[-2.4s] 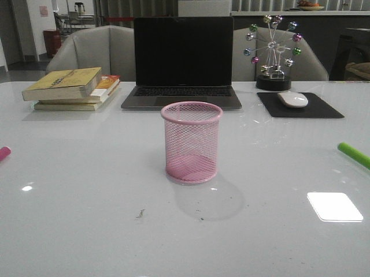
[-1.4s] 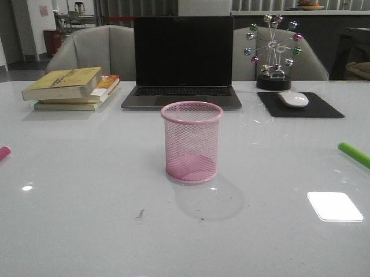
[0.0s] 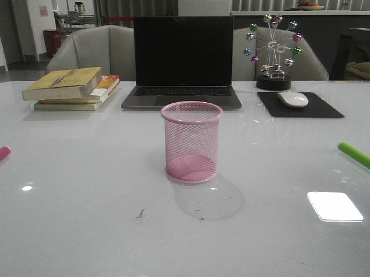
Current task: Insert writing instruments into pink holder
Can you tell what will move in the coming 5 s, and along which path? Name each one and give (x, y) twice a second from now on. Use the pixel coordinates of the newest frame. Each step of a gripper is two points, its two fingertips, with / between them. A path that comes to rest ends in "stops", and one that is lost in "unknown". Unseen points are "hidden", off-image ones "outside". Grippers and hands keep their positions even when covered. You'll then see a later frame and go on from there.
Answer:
green marker pen: (358, 156) (358, 156) (360, 157) (325, 139) (266, 110) (207, 80) (187, 120) (189, 132) stops
robot's right gripper: outside (366, 137)/outside (341, 154)/outside (349, 163)/(367, 163) (273, 37)/(290, 37) (190, 18)/(207, 19) (176, 69)/(204, 68) outside outside outside outside

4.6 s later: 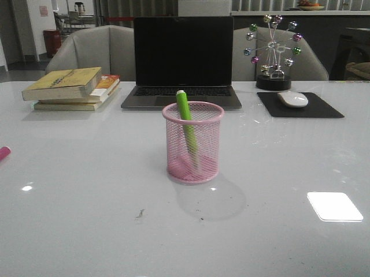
pink marker pen: (3, 154) (3, 154) (3, 154) (2, 155) (5, 137) (64, 60) (158, 37) (200, 91) (199, 128) (197, 130) (196, 130)
robot's left gripper: outside outside outside/(2, 153) outside/(9, 163) outside/(11, 154) outside outside (224, 48)/(238, 51) (223, 64)/(249, 70) (200, 38)/(225, 42) outside/(20, 17)

